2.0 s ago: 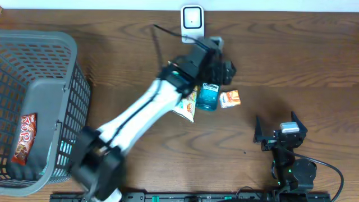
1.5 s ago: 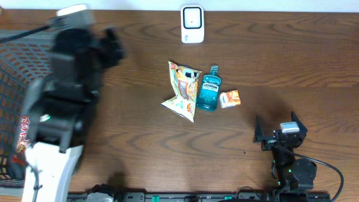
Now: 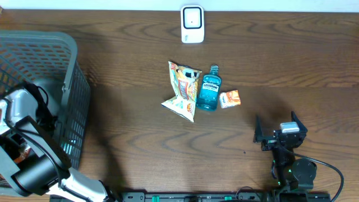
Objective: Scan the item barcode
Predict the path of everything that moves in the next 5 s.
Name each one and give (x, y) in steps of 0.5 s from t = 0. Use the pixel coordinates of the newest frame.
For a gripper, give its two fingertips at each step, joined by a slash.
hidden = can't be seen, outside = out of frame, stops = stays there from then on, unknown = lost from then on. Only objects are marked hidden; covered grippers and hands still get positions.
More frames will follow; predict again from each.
light teal wipes packet: (58, 150) (57, 153) (31, 130) (43, 95) (100, 61) (188, 80) (223, 81) (230, 79) (232, 80) (231, 82) (231, 83)
small orange packet: (230, 99) (230, 99) (230, 99) (230, 99) (230, 99) (230, 99) (230, 99) (230, 99) (230, 99) (230, 101) (227, 106)
robot's left gripper: (54, 156)/(61, 137) (57, 153)/(57, 152) (17, 118)/(17, 116) (6, 76)/(6, 74) (109, 57)/(110, 57) (202, 82)/(203, 83) (225, 89)/(225, 90) (236, 74)/(237, 75) (237, 74)/(238, 75) (236, 82)/(236, 83) (236, 75)/(249, 96)

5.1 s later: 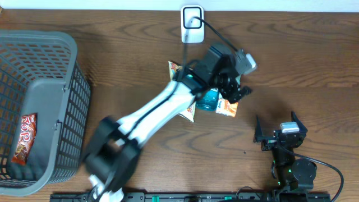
red candy bar: (25, 139) (25, 139) (25, 139) (25, 139) (25, 139) (24, 136) (23, 136) (22, 136) (21, 135) (22, 130) hidden
robot's left gripper: (238, 67)/(251, 90) (110, 26)/(149, 35) outside/(4, 87) (20, 133)/(23, 105) (28, 133)/(31, 109) (31, 124)/(32, 119) (30, 126)/(32, 117) (22, 129)/(32, 108) (21, 125)/(27, 115) (26, 121)/(26, 120) (15, 91)/(15, 90)

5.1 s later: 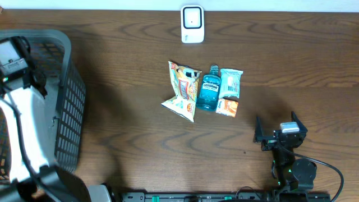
red candy bar: hidden (12, 70) (72, 67) (164, 71) (213, 102) (214, 117) (210, 119) (208, 120) stops
robot's left gripper: (8, 89)/(9, 88) outside (68, 53)/(69, 53) (174, 67)/(175, 67) (213, 96)/(214, 96) (208, 102)/(212, 103) (174, 73)/(187, 77) (79, 5)/(128, 11) (39, 35)/(94, 37) outside/(59, 115) (14, 159)/(76, 164)

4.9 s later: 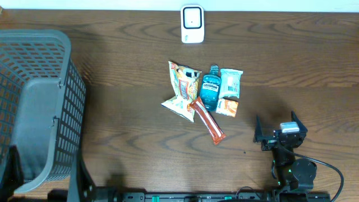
robot's left gripper: (17, 146)/(77, 150) (16, 173)/(77, 178) (8, 188)/(73, 191) outside/(21, 177) outside (17, 133)/(67, 123) (77, 108)/(113, 109) (95, 107)/(127, 113) (100, 111)/(131, 116) (103, 114)/(132, 120) (105, 119)/(134, 124)
robot's right gripper: (258, 116)/(290, 112) (258, 116)/(289, 112) (256, 114)/(275, 115) (236, 129)/(247, 123) (229, 139)/(241, 127) (227, 138)/(239, 128) (228, 128)/(243, 119) (207, 135)/(226, 125) (201, 128)/(222, 121) (202, 125)/(219, 119) (209, 121)/(214, 120)

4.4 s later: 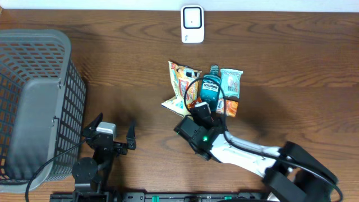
red candy bar: (208, 120) (209, 121) (211, 123) (211, 124) (215, 126) hidden (175, 129) (201, 167) (205, 137) (198, 133) (191, 98)
robot's right gripper: (200, 126)/(217, 120) (210, 119)/(213, 118) (199, 123)/(221, 115) (202, 130)/(223, 125) (217, 132)/(219, 131) (204, 127)/(204, 127) (193, 127)/(193, 127) (201, 155)/(201, 155) (204, 126)/(204, 126) (203, 130)/(203, 130) (181, 100)/(181, 100)

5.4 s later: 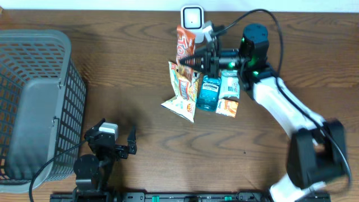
red candy bar: (186, 53) (188, 35) (190, 23) (192, 25) (216, 19) (272, 41) (338, 93) (345, 100) (351, 103) hidden hidden
robot's right gripper: (181, 59)/(181, 59) (187, 39)/(187, 39) (186, 27)/(186, 27) (186, 33)/(186, 33) (202, 0)/(202, 0) (306, 21)/(306, 21) (347, 87)/(347, 87) outside outside outside outside

